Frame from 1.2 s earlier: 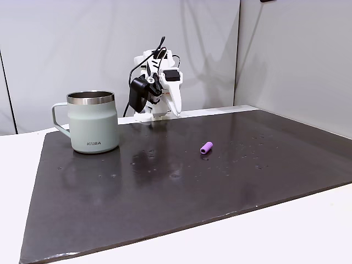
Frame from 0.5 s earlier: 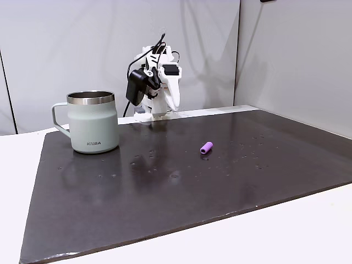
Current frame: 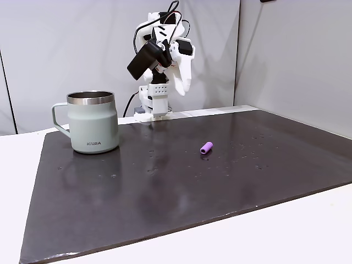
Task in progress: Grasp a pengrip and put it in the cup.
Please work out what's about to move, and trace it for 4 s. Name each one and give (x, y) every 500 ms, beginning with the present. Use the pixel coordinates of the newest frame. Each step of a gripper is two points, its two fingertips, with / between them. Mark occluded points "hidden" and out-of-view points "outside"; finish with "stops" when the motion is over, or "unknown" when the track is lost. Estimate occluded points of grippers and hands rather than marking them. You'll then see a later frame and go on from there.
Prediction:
purple pen grip: (206, 148) (206, 148) (207, 148) (199, 135) (178, 102) (153, 71) (102, 51) (93, 67) hidden
white robot gripper: (183, 95)/(186, 91) (190, 116)/(198, 115) (197, 136)/(210, 138) (193, 135)/(207, 138) (174, 103)/(184, 105) (151, 71)/(156, 72) (103, 49)/(103, 52) (94, 66)/(95, 69) (91, 67)/(87, 73)

